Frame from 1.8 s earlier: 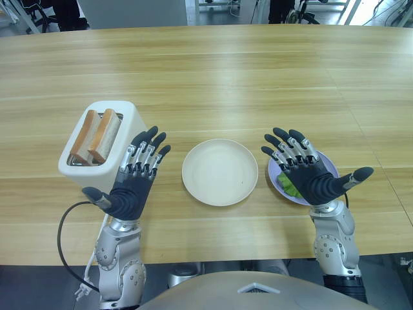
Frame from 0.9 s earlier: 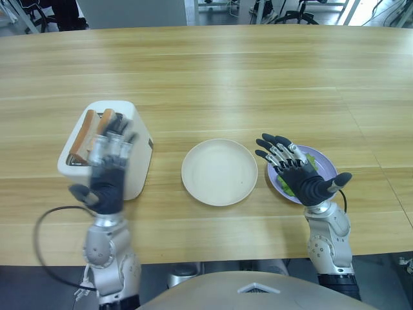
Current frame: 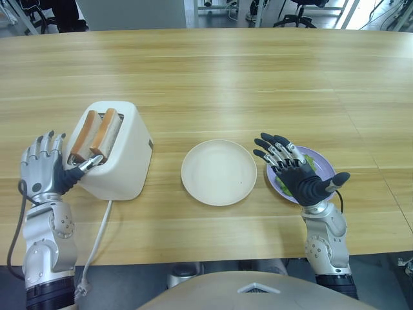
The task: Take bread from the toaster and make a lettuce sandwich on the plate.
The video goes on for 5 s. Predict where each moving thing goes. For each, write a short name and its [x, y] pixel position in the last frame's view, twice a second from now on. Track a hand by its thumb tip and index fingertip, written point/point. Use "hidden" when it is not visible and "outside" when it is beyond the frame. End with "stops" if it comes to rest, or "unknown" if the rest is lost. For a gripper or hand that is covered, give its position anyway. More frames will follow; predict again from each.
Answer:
white bread slice: [89, 141] [91, 133] [84, 118] [57, 76] [184, 89] [214, 156] [212, 166] [211, 176] [210, 185] stops
white bread slice: [108, 139] [107, 132] [108, 134] [108, 134] [103, 137] [101, 134] [101, 134] [101, 134] [101, 134] [102, 134] [103, 126]
green lettuce leaf: [297, 176] [300, 176] [300, 176] [300, 176] [296, 172] [301, 174] [271, 173] [241, 172] [216, 171] [212, 172] [213, 172]
beige plate: [219, 172] [221, 172] [222, 171] [222, 171] [217, 169] [218, 169] [214, 172] [210, 175] stops
left robot hand: [102, 157]/[64, 134] [91, 141]/[70, 129] [66, 106]/[56, 101] [8, 55]/[0, 47] [131, 44]/[138, 41] [197, 134]/[196, 130] [159, 140]/[137, 124] [122, 146]/[79, 117] [98, 150]/[43, 113] [119, 143]/[86, 119] [104, 128]/[87, 115]
right robot hand: [349, 174]/[275, 136] [346, 173]/[274, 134] [330, 162]/[270, 125] [287, 159]/[297, 121] [300, 176]/[310, 145] [301, 183]/[296, 165] [271, 181]/[265, 166] [241, 180]/[234, 166] [214, 183]/[206, 165] [208, 191]/[200, 150] [235, 173]/[227, 115]

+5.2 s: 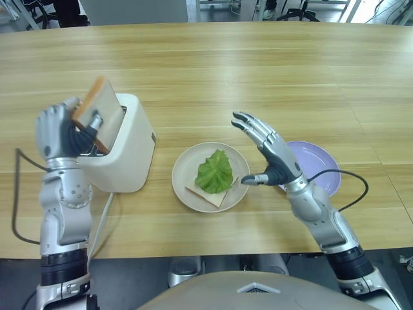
white bread slice: [212, 185] [211, 185] [209, 185] [206, 187] [205, 192] [205, 191] [206, 185] [209, 168] [213, 151] [215, 133] [216, 128]
white bread slice: [100, 116] [103, 50] [203, 150] [204, 173] [199, 181] [197, 179] [198, 171] [203, 155] [208, 138] [209, 121] [210, 117]
green lettuce leaf: [214, 172] [214, 173] [211, 173] [207, 171] [206, 175] [207, 174] [208, 169] [211, 154] [215, 139] [216, 122] [217, 118]
beige plate: [210, 178] [210, 178] [208, 178] [205, 181] [203, 186] [203, 185] [205, 178] [210, 161] [214, 145] [215, 126] [216, 122]
left robot hand: [97, 113]/[79, 101] [78, 50]/[45, 29] [191, 147]/[180, 139] [193, 170]/[184, 165] [191, 157]/[168, 127] [179, 158]/[170, 141] [173, 160]/[175, 154] [183, 165]/[185, 157] [193, 169]/[194, 161] [193, 158]/[193, 150] [153, 177]/[182, 134]
right robot hand: [242, 181]/[232, 122] [228, 240]/[210, 170] [230, 245]/[214, 175] [217, 235]/[211, 193] [216, 239]/[209, 199] [223, 205]/[218, 182] [227, 180]/[223, 169] [222, 178]/[220, 168] [217, 176]/[216, 167] [219, 159]/[221, 151] [291, 153]/[251, 129]

